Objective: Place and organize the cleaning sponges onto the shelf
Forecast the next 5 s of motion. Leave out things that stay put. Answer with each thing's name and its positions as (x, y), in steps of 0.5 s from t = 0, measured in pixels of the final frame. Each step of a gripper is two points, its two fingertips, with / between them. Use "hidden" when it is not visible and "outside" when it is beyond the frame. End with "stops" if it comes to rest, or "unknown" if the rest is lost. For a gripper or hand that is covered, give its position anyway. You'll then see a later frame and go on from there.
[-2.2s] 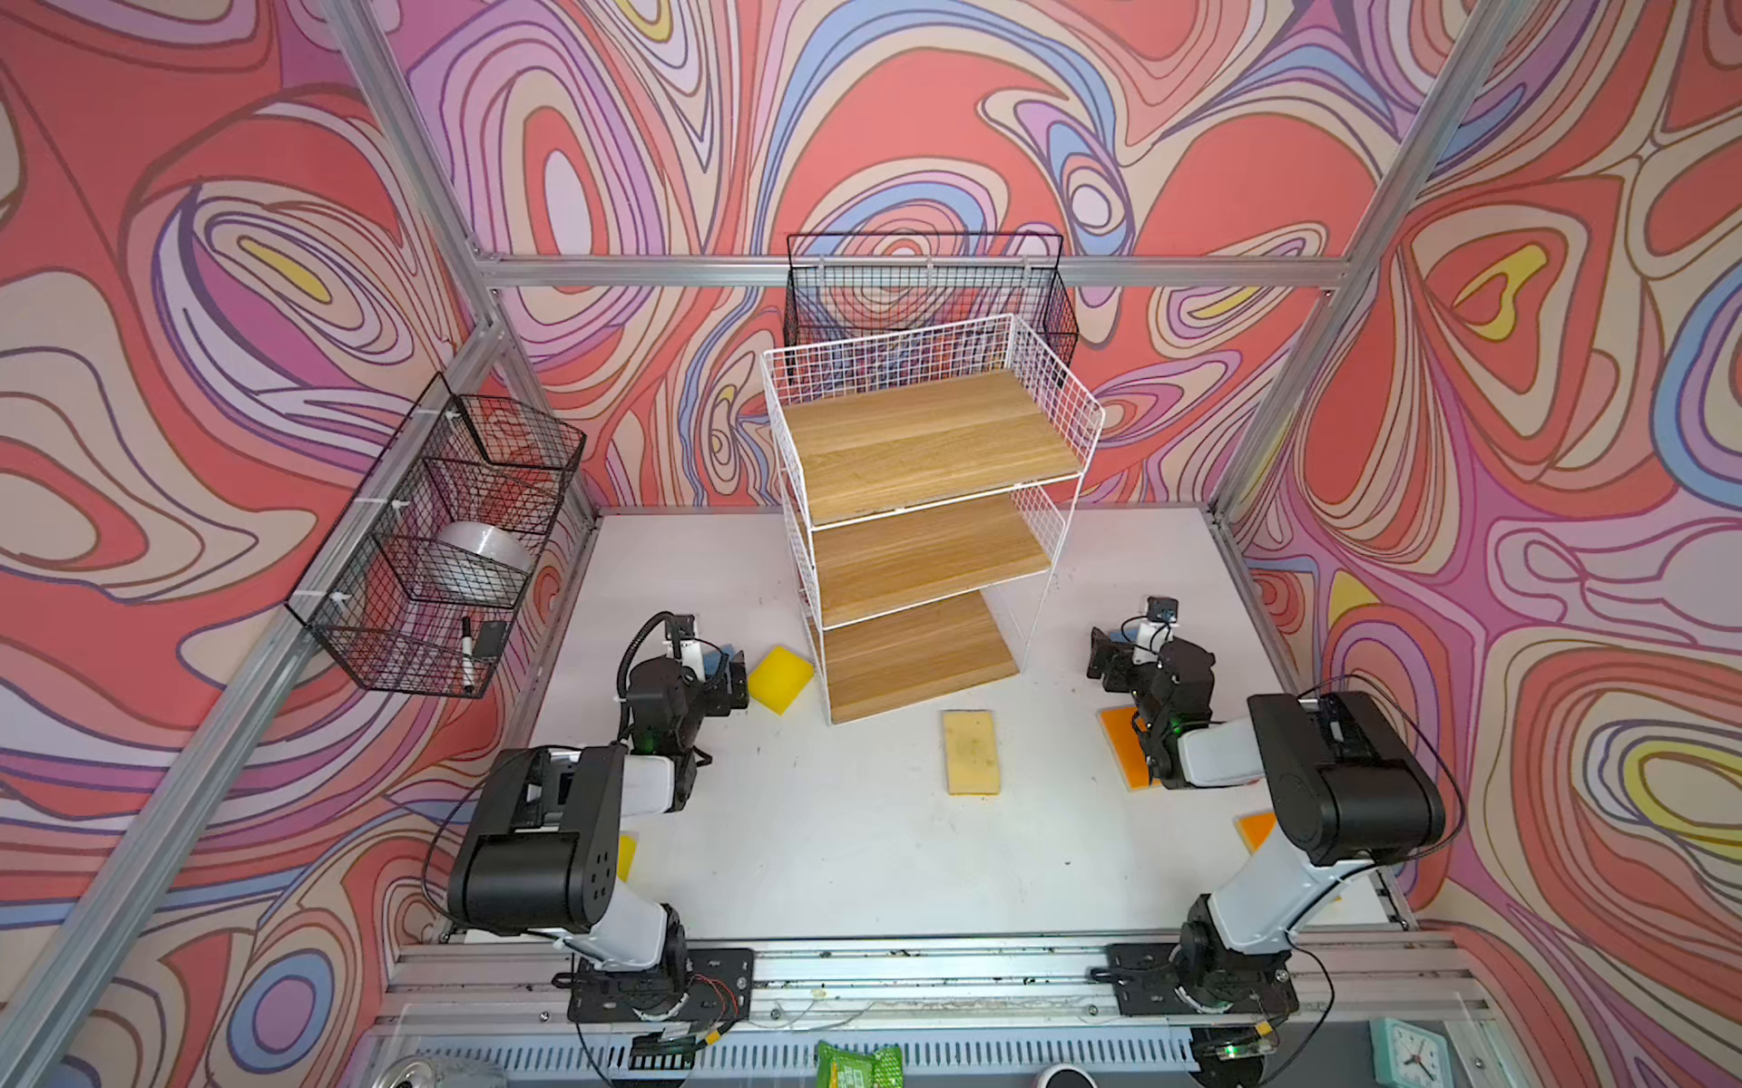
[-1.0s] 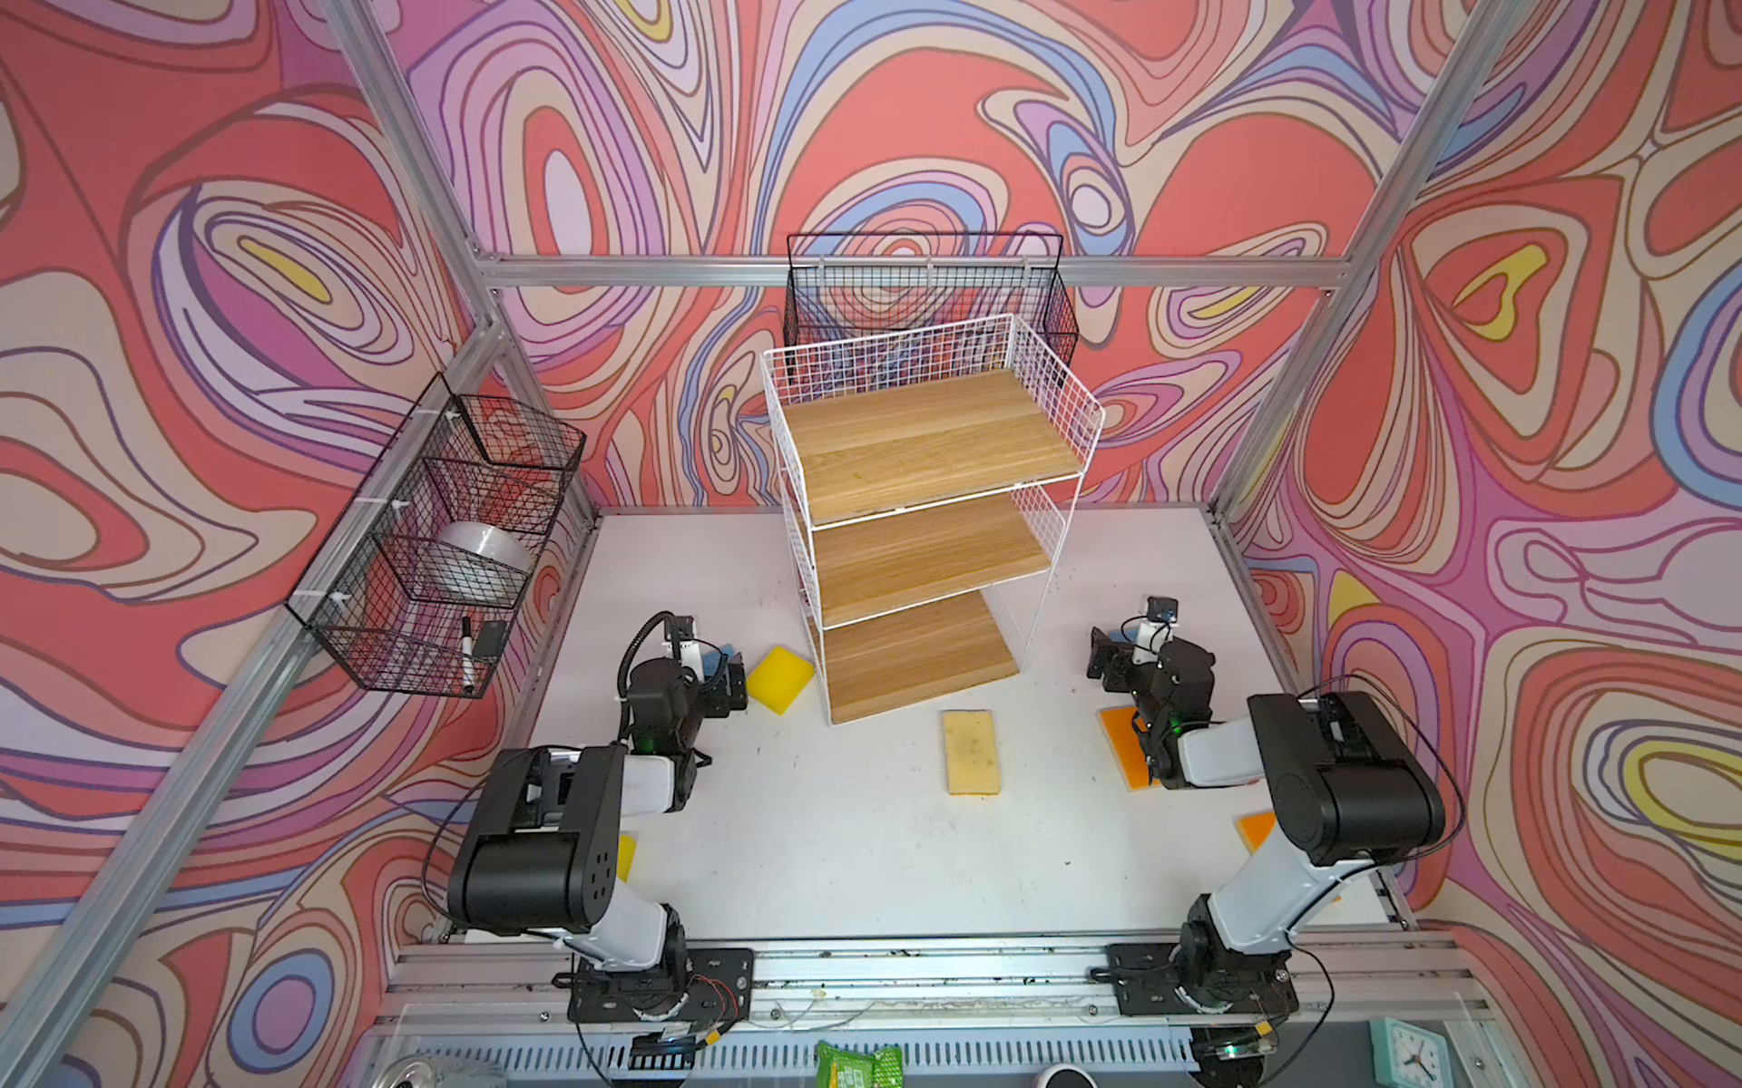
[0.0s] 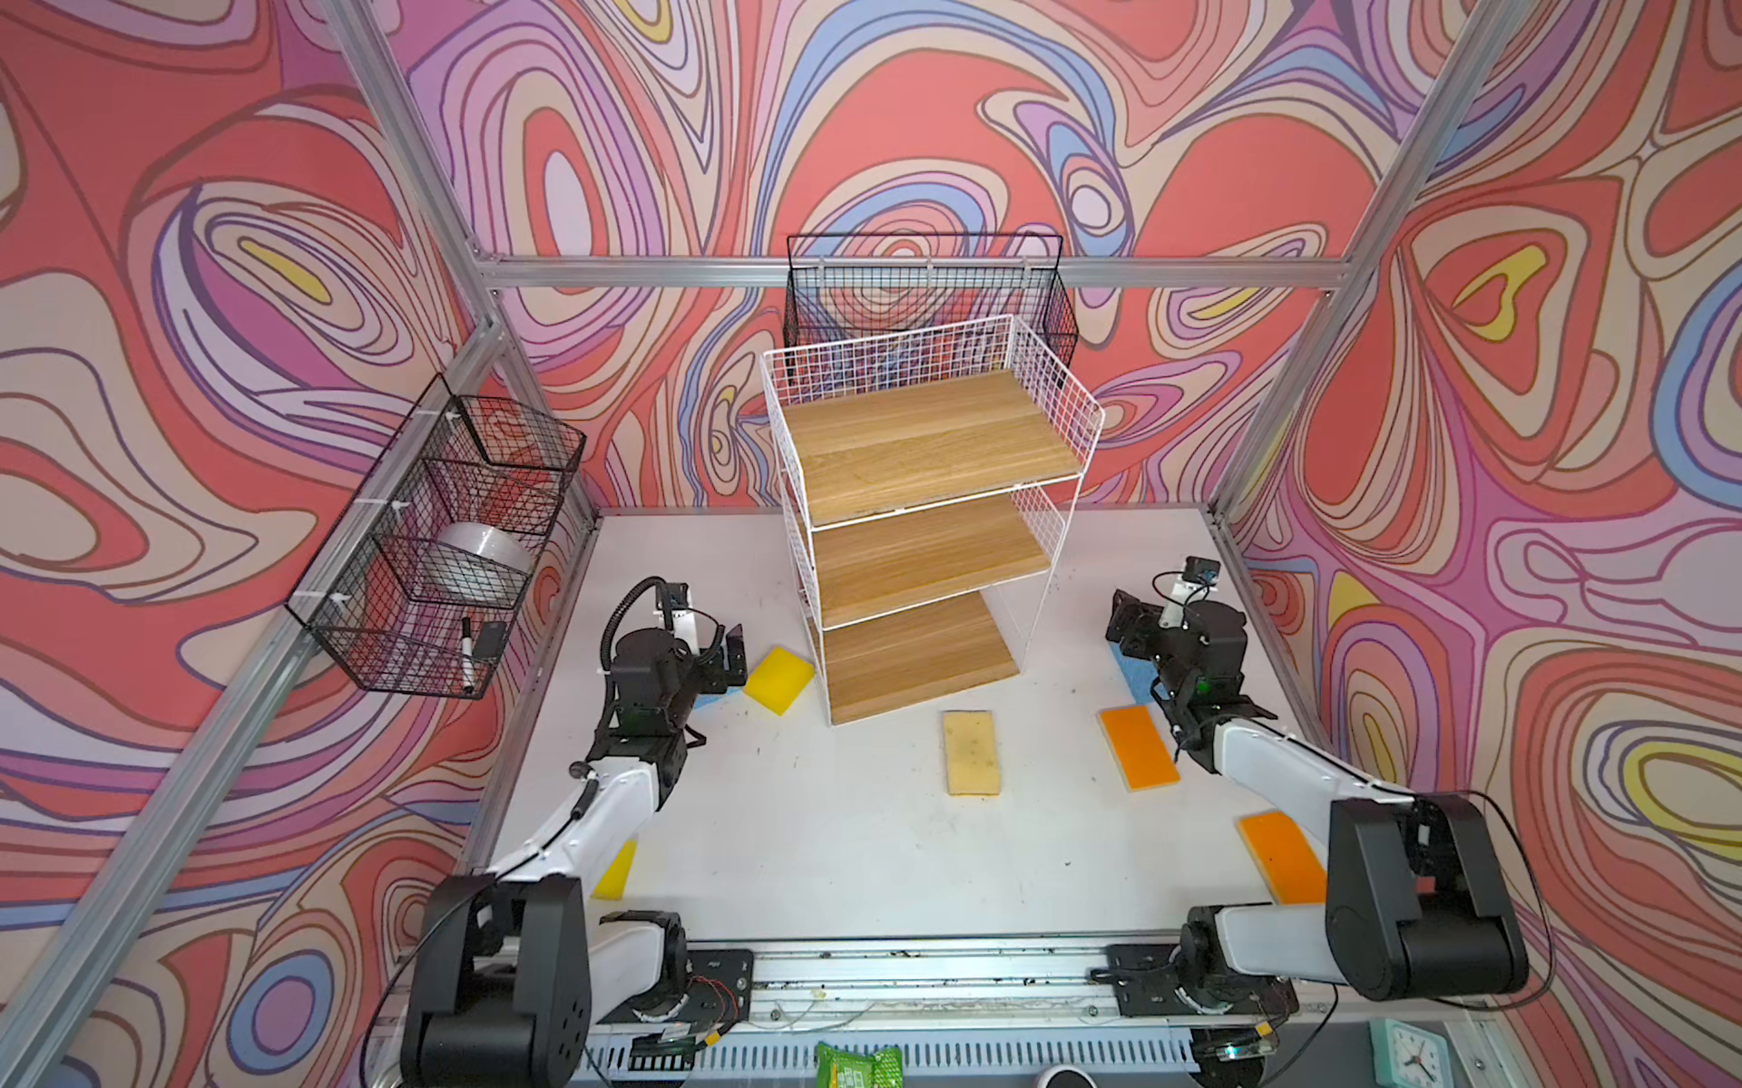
orange sponge with tan back: (969, 751) (969, 751) (969, 751) (969, 751) (969, 751) (975, 754) (986, 764) (991, 771) (986, 748) (985, 729) (985, 714)
robot's left gripper: (673, 625)/(740, 628) (685, 651)/(756, 653) (791, 755)/(852, 775) (872, 768)/(923, 783) (940, 757)/(977, 764) (950, 763)/(972, 765) (975, 769)/(976, 769) (973, 782)/(974, 782) (971, 762)/(972, 762) (970, 740)/(970, 740) (973, 732)/(974, 732)
robot's right gripper: (1116, 594)/(1171, 605) (1121, 631)/(1158, 648) (1083, 720)/(1104, 735) (1035, 762)/(1056, 773) (1043, 733)/(1062, 742) (1043, 735)/(1062, 742) (1035, 730)/(1058, 740) (1055, 707)/(1078, 722) (1036, 709)/(1050, 725) (1012, 718)/(1023, 731) (1004, 721)/(1012, 731)

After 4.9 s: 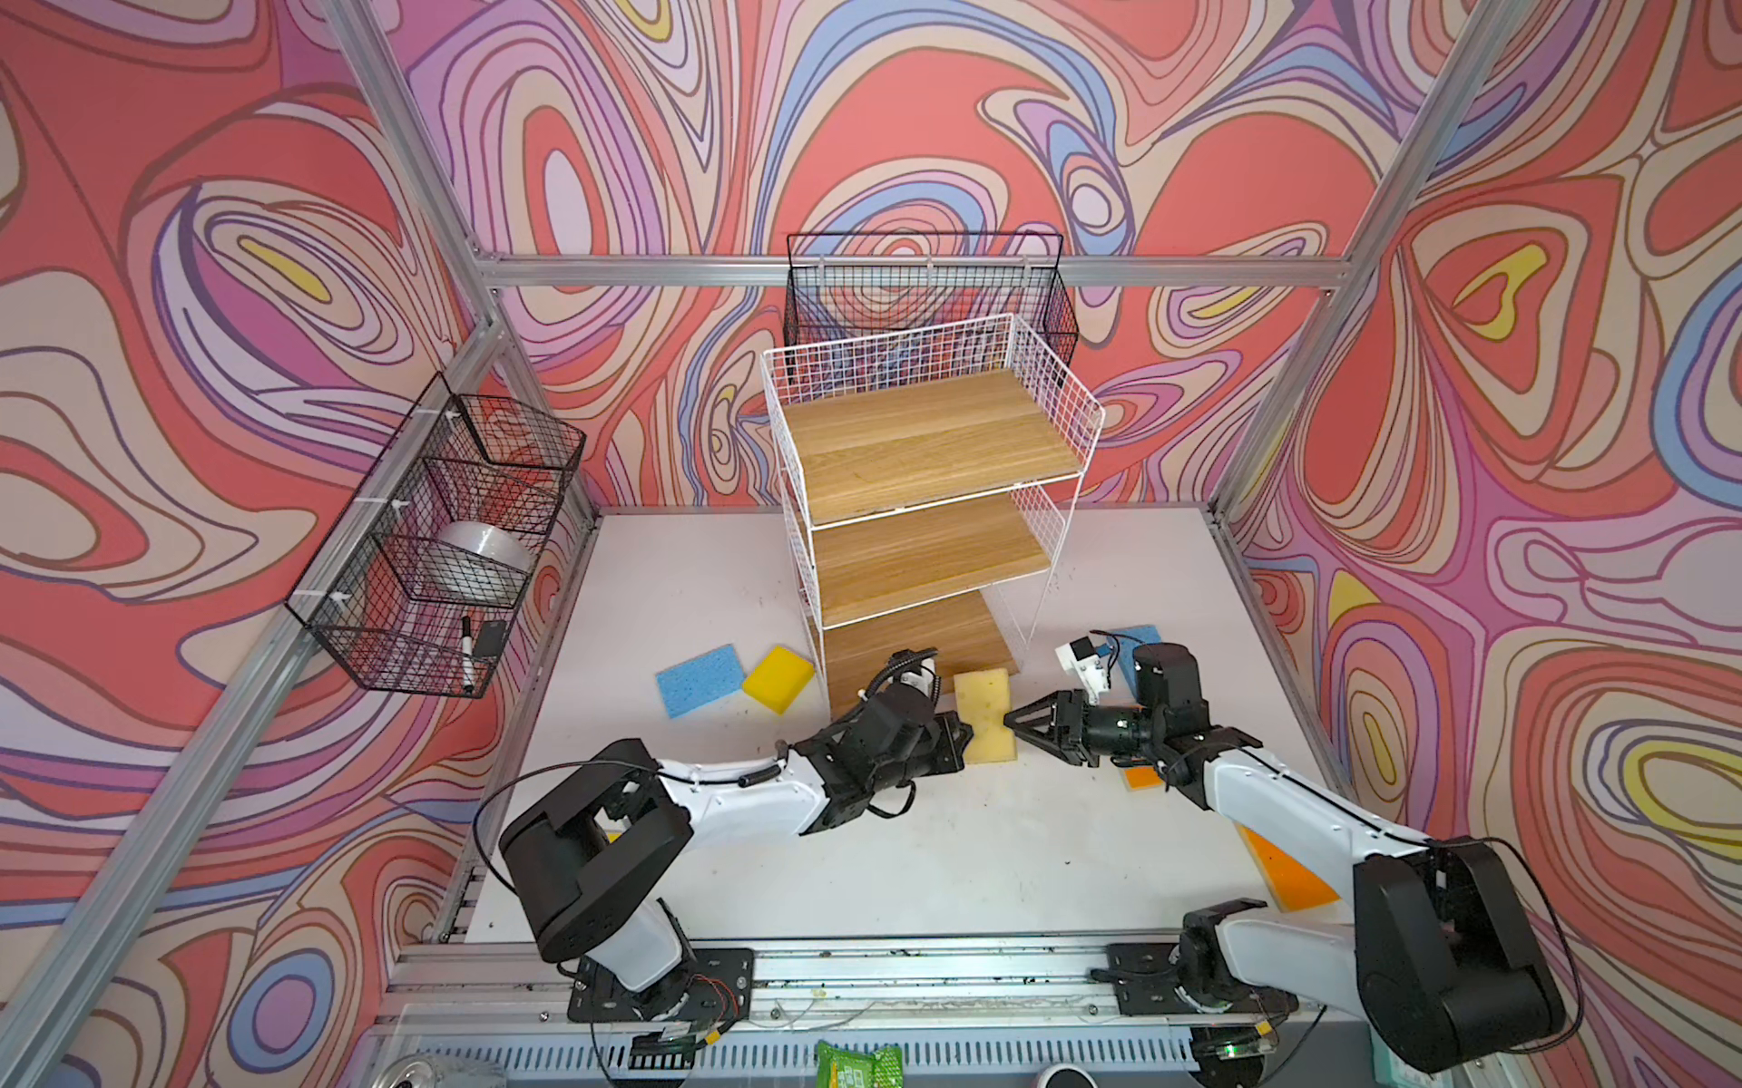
orange sponge with tan back: (985, 715) (986, 711) (987, 706) (988, 702) (1015, 692) (1042, 683) hidden hidden (950, 772) stops
robot's left gripper: (973, 733)/(973, 733) (978, 725)/(979, 725) (976, 719)/(977, 719) (978, 719)/(979, 718) (962, 722)/(997, 714) (957, 754)/(1010, 757) (881, 756)/(938, 760) (809, 765)/(863, 759) (801, 769)/(857, 762) (802, 761)/(865, 755) (790, 752)/(856, 747)
robot's right gripper: (1005, 721)/(1013, 730) (1000, 721)/(1011, 733) (1001, 722)/(1010, 732) (1004, 723)/(1004, 723) (1010, 722)/(1010, 722) (1055, 707)/(1055, 707) (1045, 742)/(1045, 742) (996, 763)/(1006, 759) (930, 776)/(966, 762) (924, 773)/(972, 757) (955, 783)/(1011, 768)

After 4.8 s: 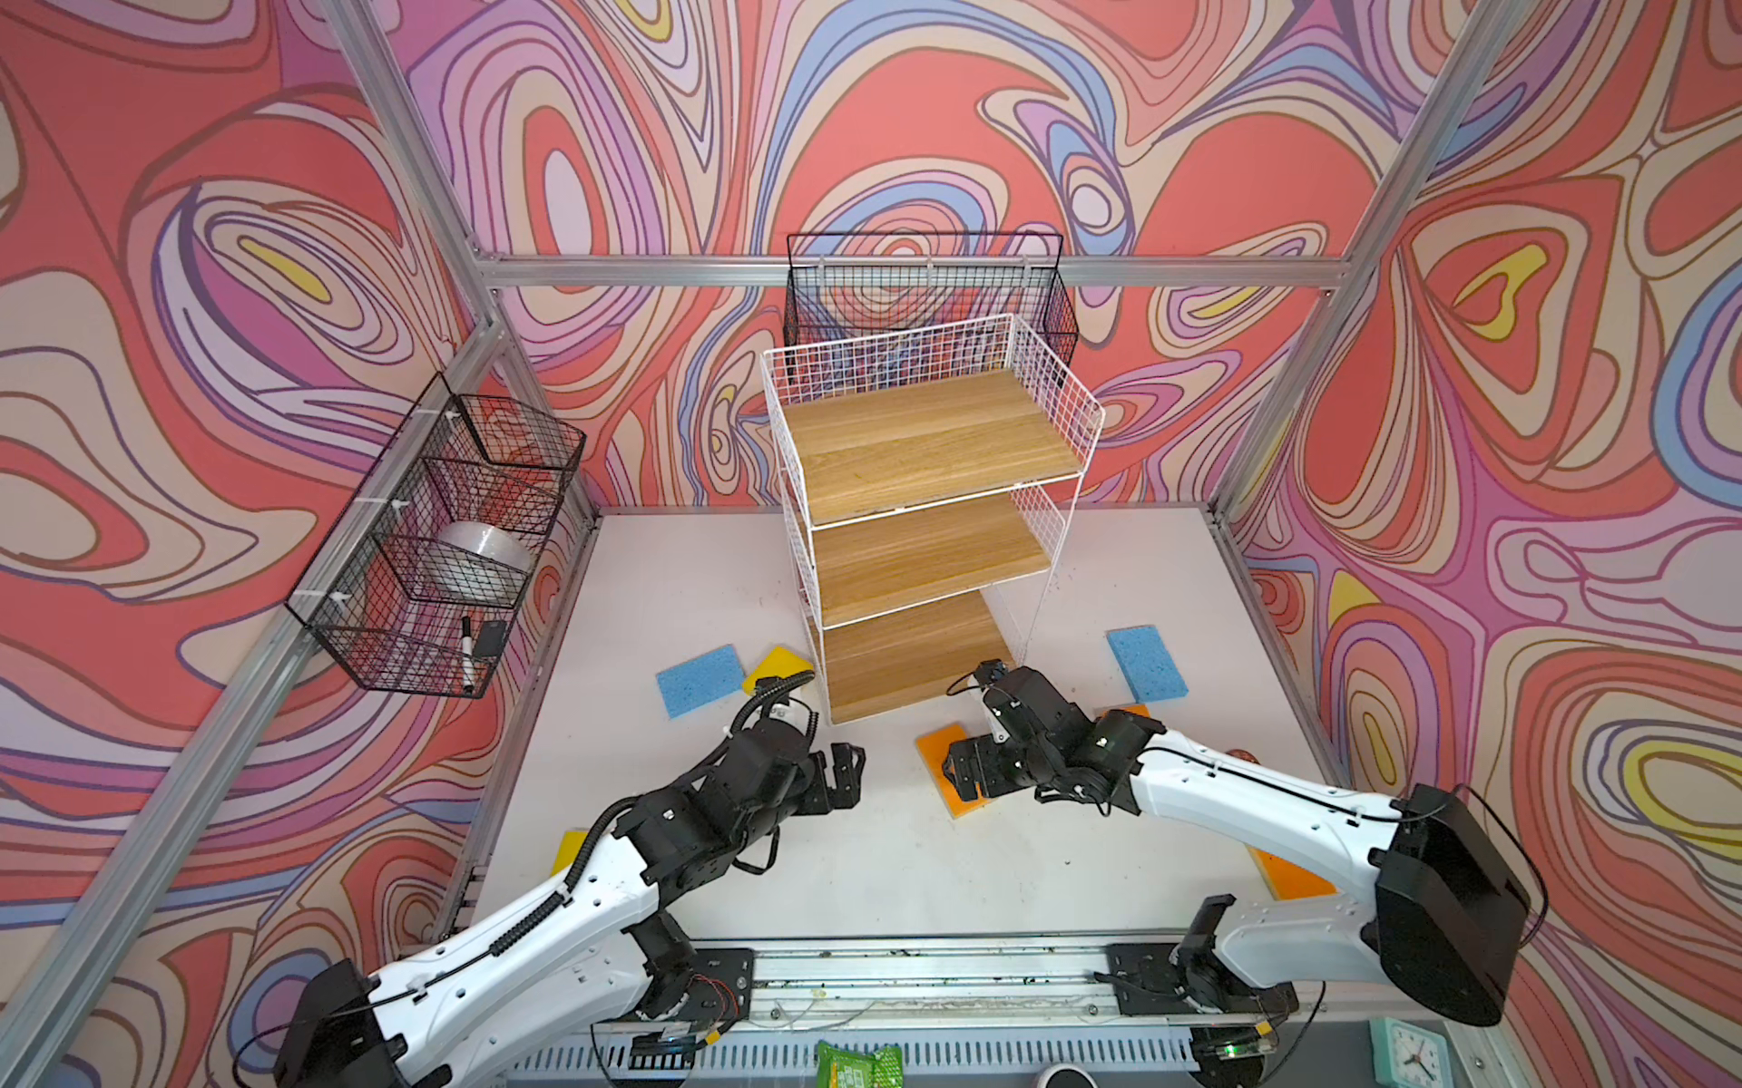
orange sponge with tan back: (953, 770) (953, 770) (953, 770) (953, 770) (947, 764) (945, 759) (935, 741) (911, 711) (889, 692) (867, 673) (856, 665)
robot's left gripper: (798, 759)/(863, 755) (779, 747)/(844, 739) (784, 775)/(848, 771) (778, 772)/(841, 765) (769, 767)/(833, 760) (767, 767)/(831, 758) (759, 761)/(821, 748) (748, 772)/(810, 758) stops
robot's right gripper: (945, 769)/(1002, 754) (954, 782)/(1009, 768) (962, 782)/(1017, 772) (941, 804)/(996, 784) (941, 805)/(994, 783) (956, 794)/(988, 782) (944, 778)/(975, 769) (898, 737)/(930, 728) (882, 713)/(914, 707) (863, 704)/(895, 698) (848, 694)/(882, 688)

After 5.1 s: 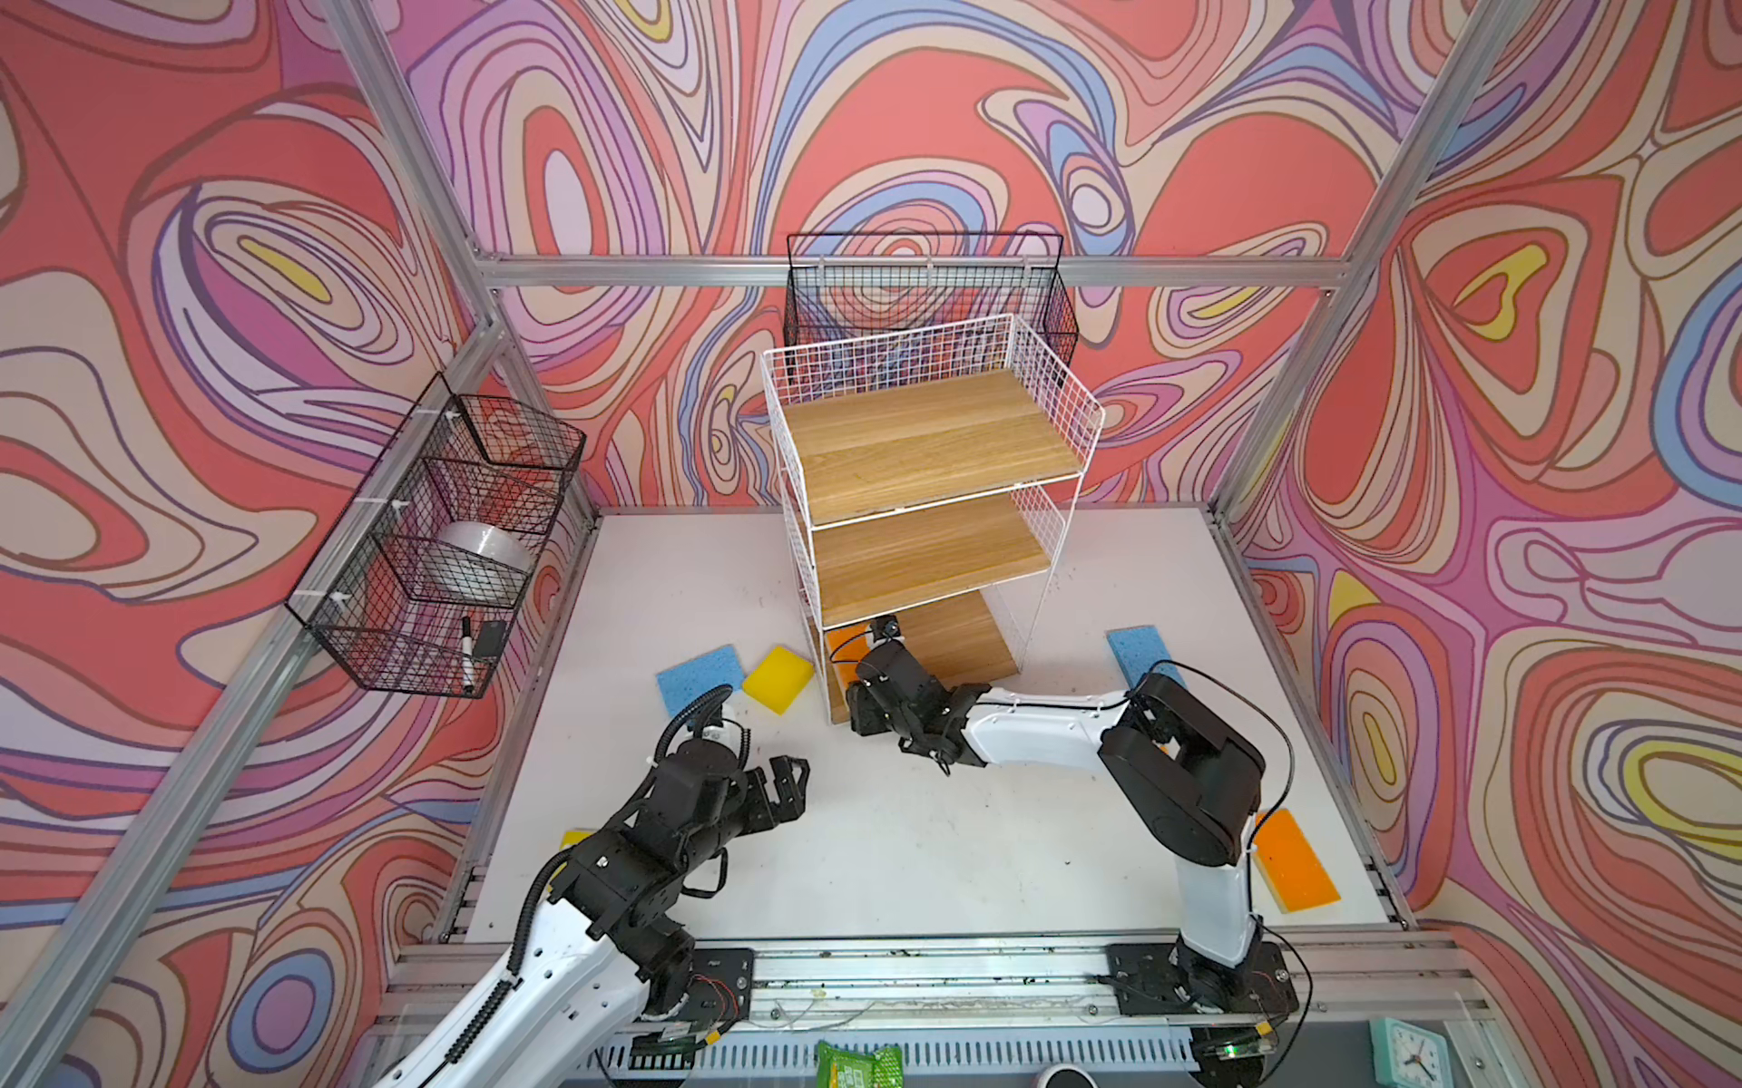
orange sponge: hidden hidden hidden hidden (1138, 745) (1138, 745) hidden (1138, 745) (1132, 743) (1118, 736) (1092, 726)
robot's left gripper: (744, 781)/(806, 766) (743, 781)/(806, 766) (742, 781)/(804, 766) (739, 781)/(803, 768) (758, 788)/(826, 786) (831, 770)/(902, 784) (874, 767)/(945, 787) (861, 766)/(929, 778) (848, 765)/(915, 775) (835, 757)/(901, 764) (828, 754)/(894, 762)
robot's right gripper: (848, 694)/(882, 688) (839, 696)/(878, 689) (830, 700)/(869, 693) (845, 704)/(889, 696) (889, 719)/(934, 711) (972, 745)/(1019, 742) (1077, 734)/(1129, 756) (1147, 717)/(1183, 760) (1131, 714)/(1164, 754) (1116, 715)/(1145, 751) (1073, 718)/(1109, 749)

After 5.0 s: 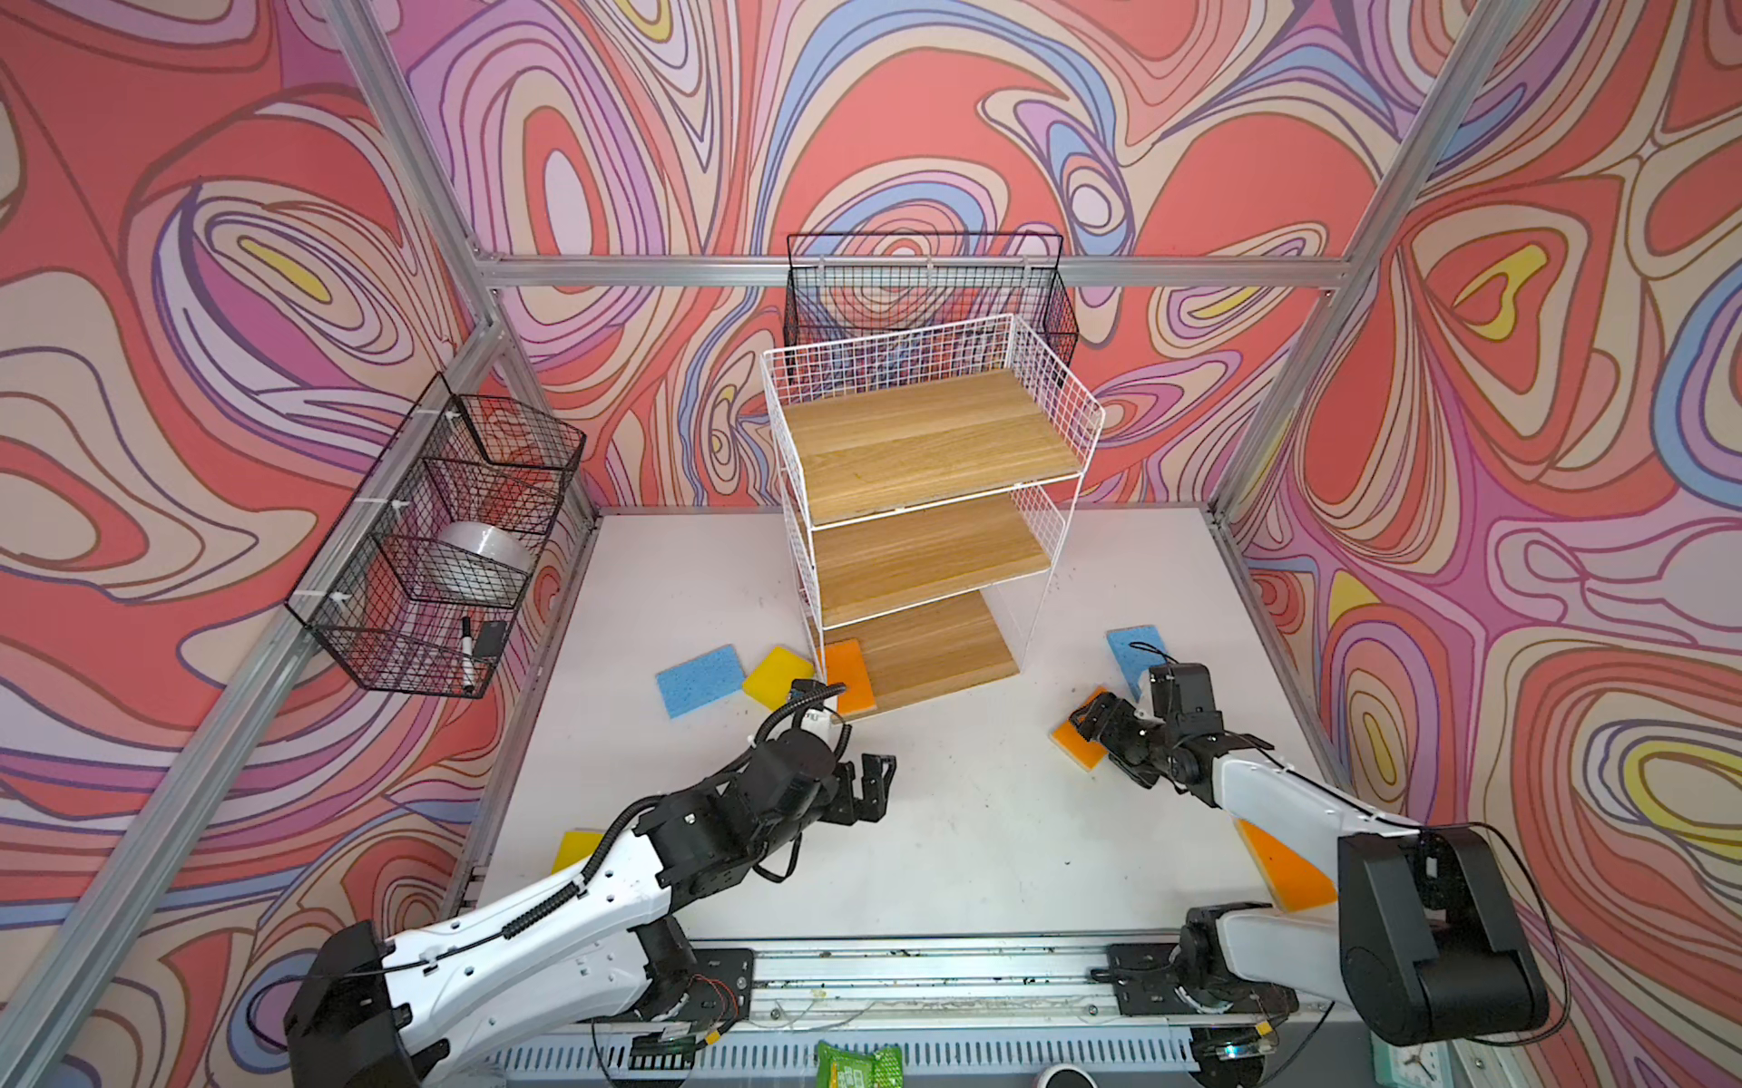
orange sponge: (1092, 726) (1089, 724) (1080, 713) (1077, 710) (1075, 712) (1075, 710) (1075, 710) (1071, 712) (1052, 722) (1021, 737) (977, 715)
robot's left gripper: (828, 754)/(894, 762) (818, 755)/(883, 762) (806, 766)/(871, 772) (796, 769)/(862, 774) (788, 767)/(854, 772) (786, 765)/(851, 769) (784, 766)/(849, 768) (784, 766)/(849, 767) (779, 772)/(845, 773) (783, 779)/(847, 777) (774, 791)/(839, 786)
robot's right gripper: (1073, 718)/(1109, 749) (1070, 714)/(1117, 746) (1057, 686)/(1104, 715) (1051, 689)/(1103, 710) (1040, 717)/(1099, 734) (1047, 731)/(1102, 748) (1051, 739)/(1097, 753) (1052, 742)/(1093, 754) (1045, 756)/(1088, 765) (1011, 779)/(1055, 782) (964, 758)/(1007, 758)

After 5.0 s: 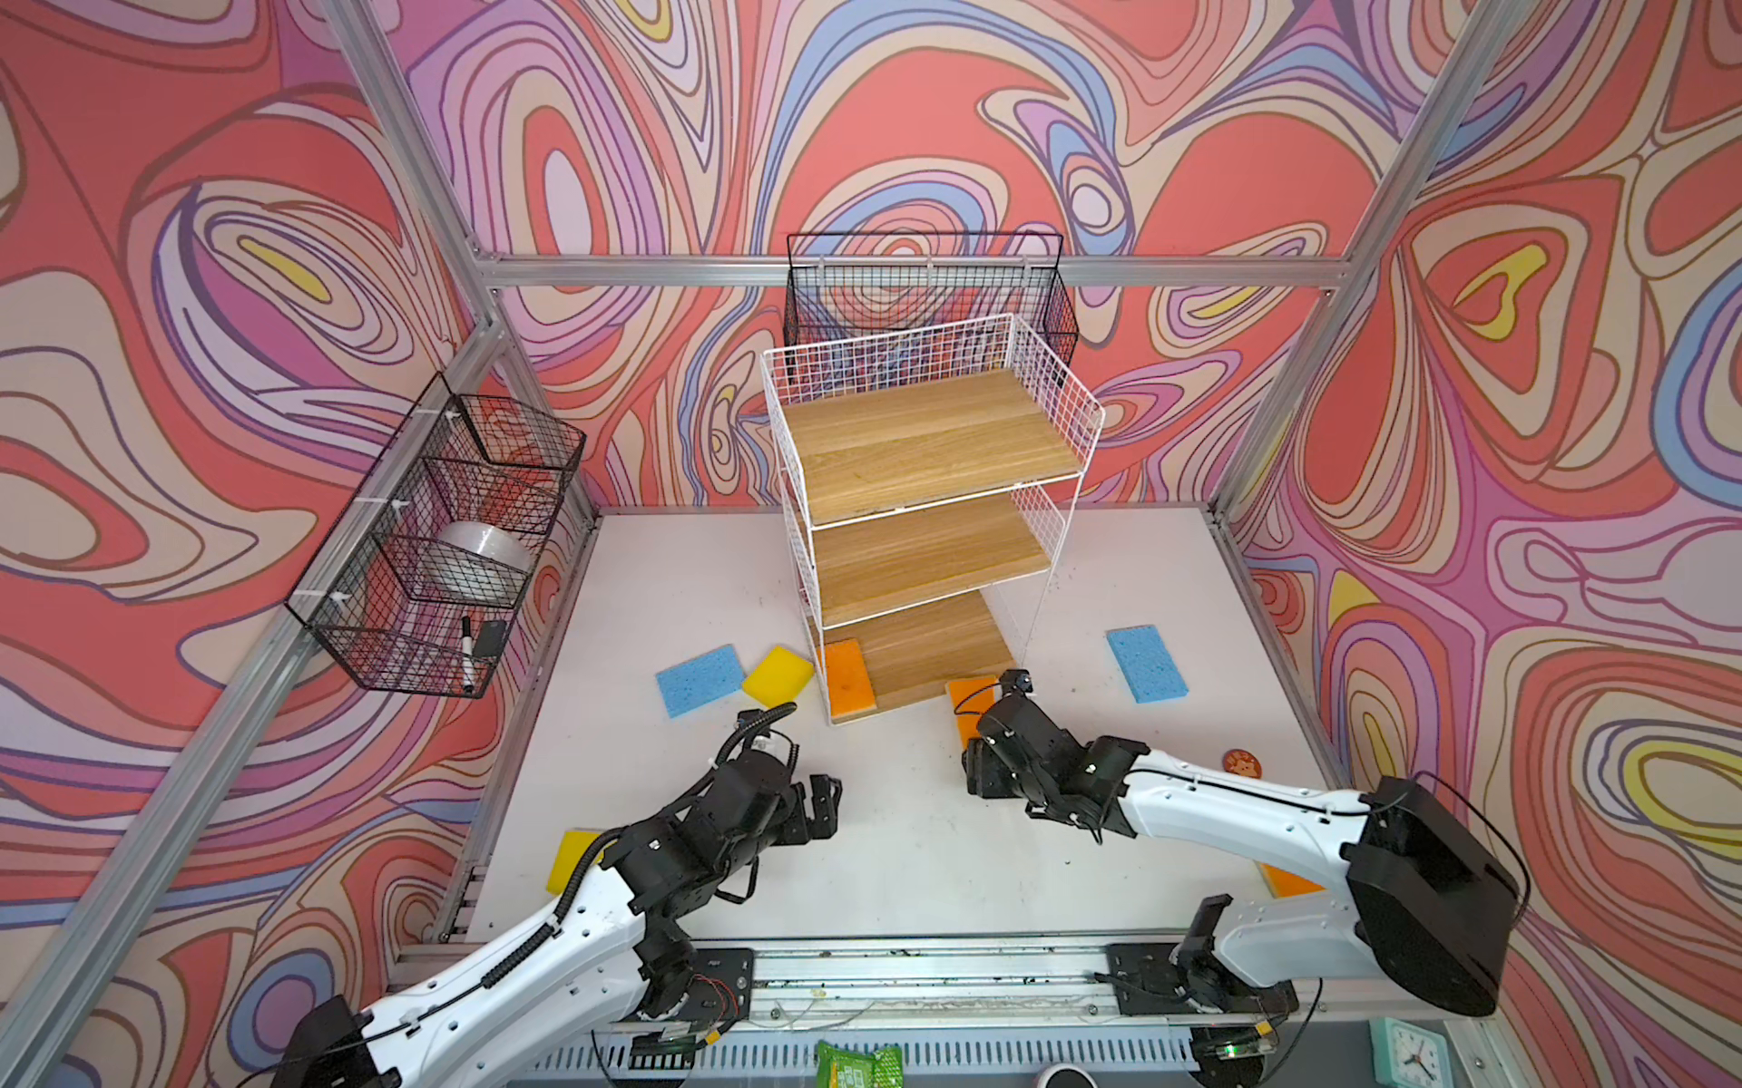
orange sponge: (977, 715) (928, 685) (896, 666) stops
robot's right gripper: (964, 758)/(1007, 758) (923, 730)/(964, 725) (894, 708)/(932, 702) (884, 699)/(922, 693) (881, 691)/(918, 686) (880, 693)/(920, 688) (876, 693)/(922, 687) (882, 696)/(925, 690) (880, 700)/(924, 694) (888, 704)/(934, 697) (926, 728)/(973, 723)

